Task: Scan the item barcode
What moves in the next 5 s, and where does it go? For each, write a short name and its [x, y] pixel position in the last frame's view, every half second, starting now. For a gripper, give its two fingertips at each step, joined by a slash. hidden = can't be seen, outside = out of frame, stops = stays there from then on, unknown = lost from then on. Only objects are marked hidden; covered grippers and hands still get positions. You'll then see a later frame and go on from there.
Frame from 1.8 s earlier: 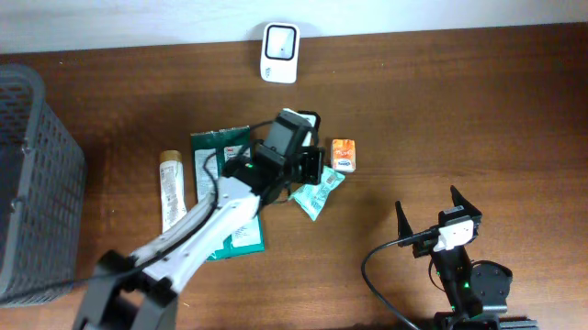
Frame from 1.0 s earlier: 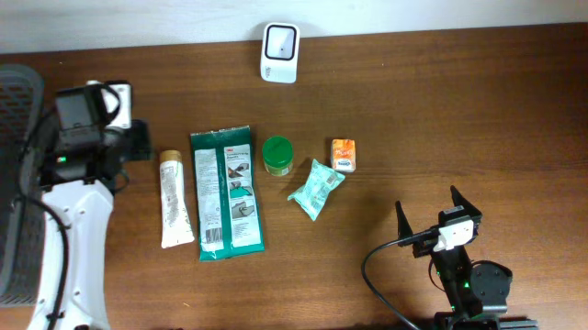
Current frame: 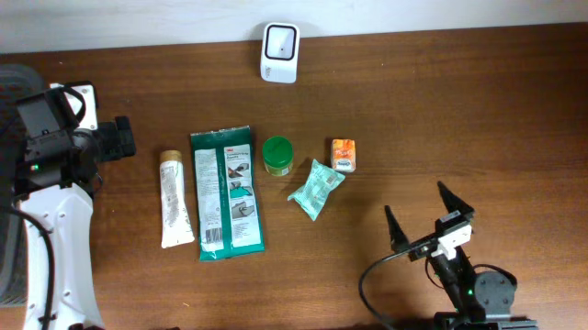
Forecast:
small orange tissue pack: [344, 155] [344, 155] [344, 155] [344, 155] [344, 155] [344, 155] [345, 145] [354, 146] [366, 158] hidden [377, 163]
robot's right gripper: [389, 207]/[434, 185] [376, 185]/[412, 156] [364, 162]/[393, 160] [354, 161]/[378, 165] [347, 156]/[366, 161] [342, 158]/[360, 164] [342, 163]/[342, 163] [348, 143]/[348, 144] [374, 163]/[388, 167] [346, 174]/[354, 175] [379, 183]/[388, 184]

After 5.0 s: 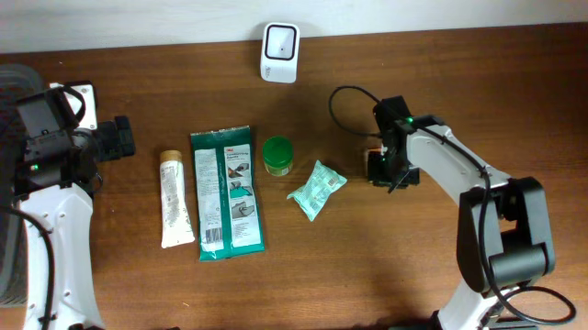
small orange tissue pack: [377, 163] [373, 159] [379, 163] [381, 157] [380, 148] [366, 151] [358, 156] [358, 156] [356, 153] [351, 146] [346, 139]
robot's right gripper: [379, 183]/[388, 184] [368, 170]/[373, 170] [341, 165]/[345, 165] [374, 176]/[378, 176] [399, 145]/[403, 146] [364, 142]/[372, 142] [363, 142]/[382, 136] [365, 152]/[382, 146] [365, 160]/[375, 157] [370, 166]/[370, 166] [361, 153]/[362, 153]

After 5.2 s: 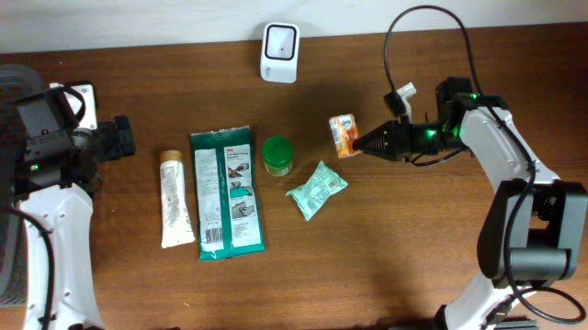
small orange tissue pack: [345, 136] [334, 141] [318, 154] [305, 79] [293, 20] [288, 23] hidden [378, 112] [407, 148] [423, 160] [423, 160]
robot's right gripper: [356, 144]/[356, 144] [345, 152]/[345, 152] [332, 164]/[332, 164] [311, 162]/[312, 162] [305, 25]/[305, 25] [291, 31]/[291, 31] [290, 46]/[290, 46] [372, 103]/[372, 103] [423, 158]/[423, 158] [407, 139]/[428, 148] [310, 165]/[310, 165]

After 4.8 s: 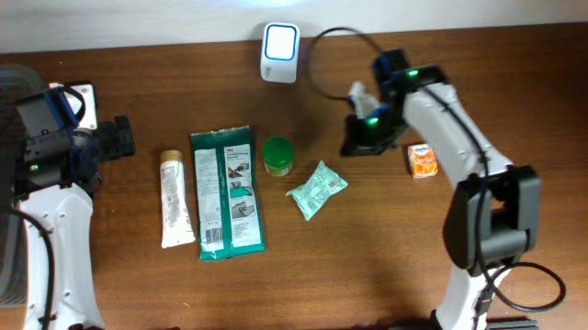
light teal wipes packet: [317, 190] [317, 190] [317, 190] [321, 195] [327, 187] [329, 185] [328, 185] [330, 184] [340, 148] [313, 76] [275, 5]
robot's right gripper: [343, 153]/[344, 153] [277, 187]/[278, 187] [283, 191]/[283, 191] [299, 201]/[299, 201] [341, 196]/[341, 196] [344, 163]/[367, 164] [330, 181]/[337, 182] [338, 175]/[338, 175] [356, 141]/[356, 140] [327, 67]/[327, 66] outside

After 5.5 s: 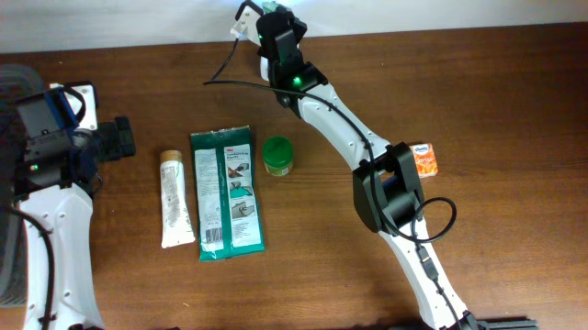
light teal wipes packet: [278, 16] [280, 18] hidden [387, 145] [401, 149] [417, 160] [408, 163] stops
green-lidded jar: [277, 156] [277, 156] [277, 156] [277, 156] [277, 156] [277, 156] [277, 156] [278, 156] [279, 155] [293, 157] [301, 157]
robot's right gripper: [279, 13]/[280, 13] [285, 18]/[285, 18] [331, 23]/[332, 23] [391, 113]/[392, 113] [415, 140]/[416, 140] [425, 149]/[445, 153] [391, 126]/[418, 128] [271, 146]/[302, 120] [264, 164]/[288, 138] [287, 160]/[304, 150] [299, 145]/[317, 153]

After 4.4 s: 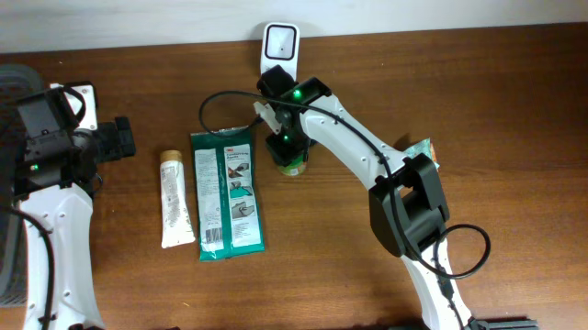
green-lidded jar: [291, 157] [300, 157] [307, 157] [311, 156] [311, 155] [295, 158] [276, 140] [280, 121] hidden hidden hidden
robot's right gripper: [280, 159]/[296, 147] [297, 145]/[317, 150] [287, 150]/[327, 156] [295, 160]/[328, 141] [301, 159]/[321, 146] [286, 156]/[303, 148] [265, 141]/[275, 136] [283, 118]/[293, 114] [276, 52]/[292, 38] [277, 40]/[282, 22] [294, 34]/[299, 15]

